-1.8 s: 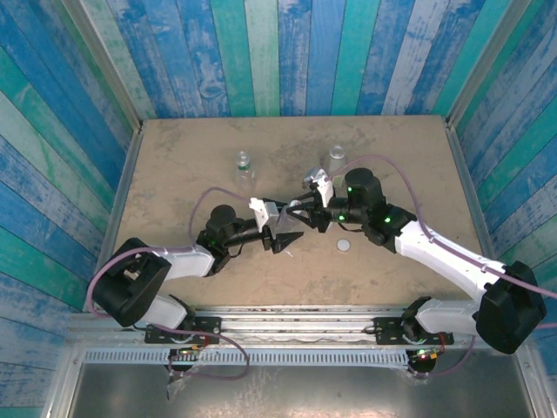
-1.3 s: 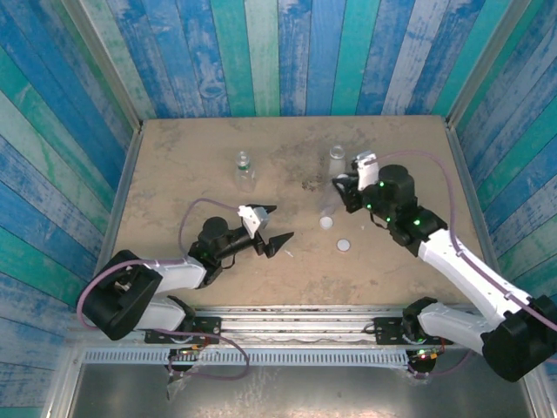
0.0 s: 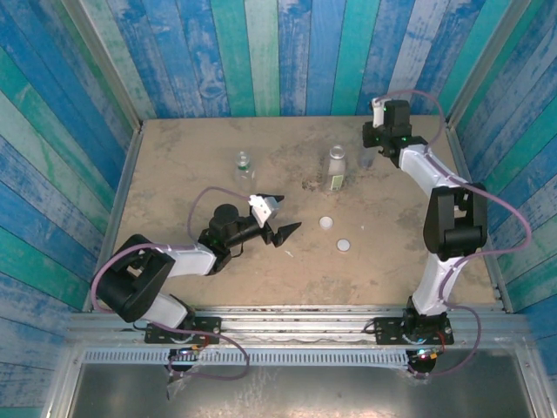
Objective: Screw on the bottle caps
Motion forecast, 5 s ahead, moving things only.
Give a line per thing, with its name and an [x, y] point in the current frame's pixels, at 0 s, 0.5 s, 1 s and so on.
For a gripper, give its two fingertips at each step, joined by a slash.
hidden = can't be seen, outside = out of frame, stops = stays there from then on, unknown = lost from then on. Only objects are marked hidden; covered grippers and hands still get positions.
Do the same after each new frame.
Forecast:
clear wide-mouth labelled bottle: [336, 169] [336, 169] [336, 169] [336, 169] [336, 169] [336, 169] [336, 169] [337, 170] [329, 172] [321, 174] [312, 177]
robot's left gripper: [284, 199]/[300, 224] [284, 200]/[299, 225] [281, 200]/[297, 224] [280, 199]/[296, 222] [305, 169]/[319, 193] [326, 150]/[337, 173] [334, 145]/[341, 168] [340, 152]/[344, 177] [341, 162]/[342, 178] [333, 165]/[336, 180] [313, 168]/[320, 183]
robot's right gripper: [366, 128]/[375, 127] [362, 130]/[376, 127] [361, 131]/[379, 127] [362, 122]/[387, 117] [362, 141]/[390, 134] [368, 154]/[396, 148] [369, 156]/[398, 150] [370, 158]/[400, 152] [370, 159]/[399, 153] [365, 154]/[392, 146] [343, 161]/[368, 150]

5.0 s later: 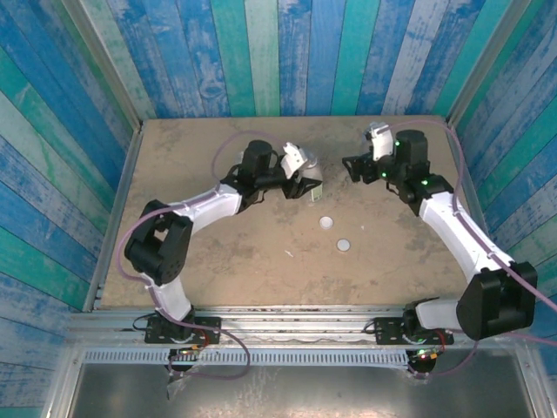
clear wide-mouth labelled bottle: [312, 177] [303, 203] [305, 200] [305, 205] stops
wide white bottle cap: [326, 223] [326, 223] [326, 223] [326, 223] [326, 223] [326, 223] [326, 222] [328, 219] [333, 198] [339, 173] [339, 167]
robot's left gripper: [313, 168]/[321, 183] [302, 195]/[310, 209] [307, 190]/[315, 205] [307, 194]/[315, 211] [303, 196]/[315, 221] [298, 198]/[311, 222] [295, 194]/[308, 219] [291, 192]/[305, 217] [284, 174]/[303, 197] [320, 156]/[335, 172] [332, 166]/[340, 174]
robot's right gripper: [344, 161]/[369, 150] [333, 176]/[358, 165] [335, 179]/[361, 170] [338, 181]/[365, 173] [339, 183]/[366, 175] [335, 190]/[359, 182] [327, 215]/[340, 212] [332, 217]/[333, 217] [339, 200]/[339, 200] [345, 169]/[346, 169] [345, 165]/[345, 165]

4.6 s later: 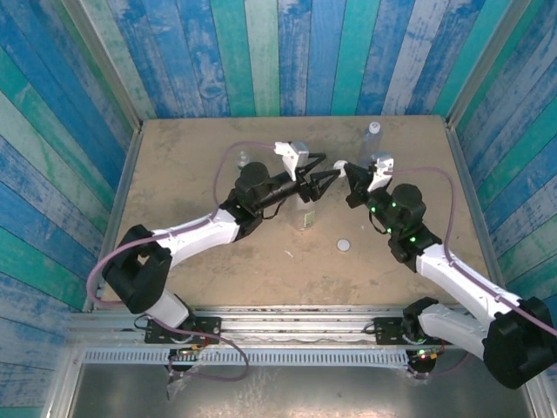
wide white bottle cap: [340, 168] [339, 167] [338, 167] [337, 169] [336, 178] [334, 188] [332, 196] stops
robot's left gripper: [325, 157]/[338, 172] [333, 166]/[340, 173] [338, 170]/[340, 173] [337, 169]/[339, 172] [335, 180]/[336, 184] [334, 184]/[335, 189] [334, 193]/[333, 197] [332, 197]/[332, 200] [332, 197]/[332, 200] [332, 193]/[331, 201] [332, 183]/[330, 212]
robot's right gripper: [346, 166]/[347, 166] [344, 165]/[345, 165] [344, 166]/[344, 166] [340, 171]/[350, 166] [338, 175]/[359, 160] [346, 178]/[368, 163] [334, 195]/[349, 183] [328, 199]/[337, 191] stops

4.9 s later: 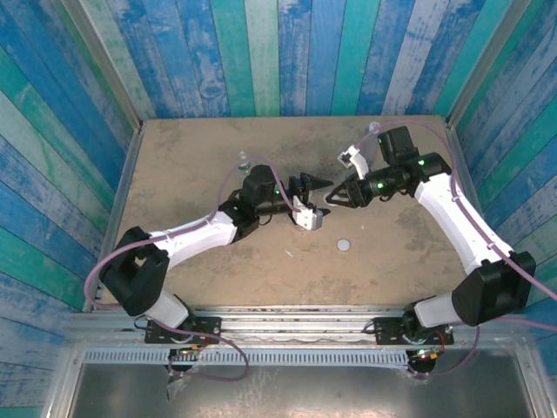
wide white bottle cap: [331, 199] [335, 193] [324, 182] [319, 181] [315, 181] [311, 182] [309, 185] stops
robot's left gripper: [332, 186]/[329, 211] [309, 162]/[319, 197] [276, 189]/[295, 215] [291, 188]/[309, 211] [296, 191]/[311, 212] [303, 197]/[312, 212] stops
robot's right gripper: [328, 200]/[333, 195] [331, 195]/[337, 189] [320, 184]/[326, 177] [313, 182]/[319, 175] [312, 182]/[319, 174] [307, 183]/[314, 175] [304, 188]/[311, 180] [302, 190]/[309, 181] [303, 191]/[310, 182] stops

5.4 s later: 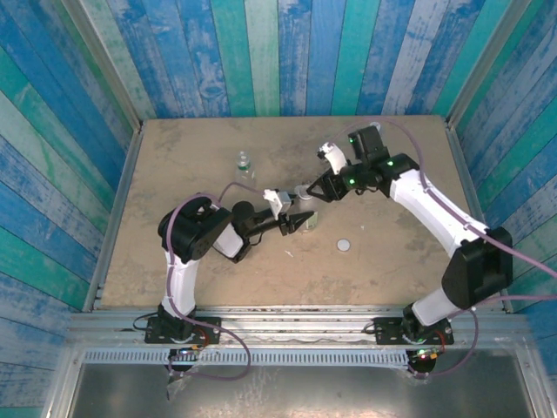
clear wide-mouth labelled bottle: [306, 208] [286, 216] [276, 213] [270, 212] stops
wide white bottle cap: [307, 191] [293, 196] [296, 200] [296, 201] [296, 200] [298, 199] [307, 189] [318, 170] [326, 168] stops
robot's left gripper: [304, 198]/[312, 213] [284, 206]/[292, 220] [268, 204]/[278, 217] [263, 201]/[275, 214] [261, 203]/[277, 219] [256, 200]/[275, 219] [262, 166]/[286, 185] [307, 156]/[323, 168] [319, 164]/[326, 169] [323, 167]/[326, 168] [326, 164]/[328, 167]
robot's right gripper: [309, 191]/[320, 181] [308, 179]/[322, 172] [291, 185]/[302, 180] [291, 195]/[300, 190] [296, 199]/[302, 195] [299, 198]/[300, 198] [310, 186]/[310, 186] [325, 164]/[325, 164] [331, 166]/[331, 166] [332, 165]/[332, 165] [335, 165]/[351, 160]

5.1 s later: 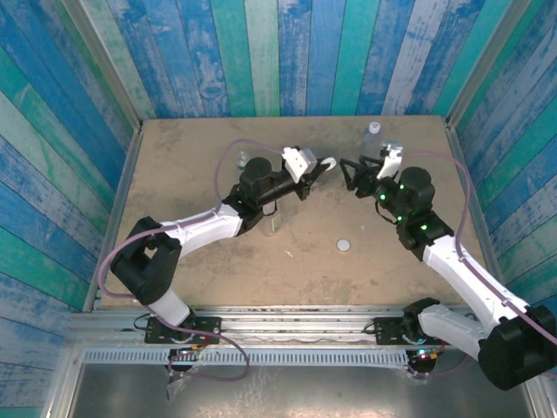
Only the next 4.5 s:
wide white bottle cap: [328, 164] [331, 171] [332, 170] [331, 170] [333, 169] [335, 170] [330, 186] [314, 211] [301, 212] [301, 212]
robot's left gripper: [326, 162]/[329, 165] [331, 172]/[332, 175] [332, 171]/[332, 173] [331, 170]/[332, 172] [333, 171]/[334, 176] [336, 184]/[339, 200] [309, 173]/[326, 202] [266, 176]/[291, 203] [256, 175]/[285, 201] [238, 199]/[266, 218]
robot's right gripper: [342, 162]/[359, 160] [352, 163]/[357, 170] [340, 166]/[342, 171] [337, 168]/[338, 171] [337, 168]/[337, 170] [343, 165]/[343, 166] [334, 183]/[334, 185] [325, 212]/[325, 212] [321, 209]/[325, 216] [300, 197]/[317, 197]

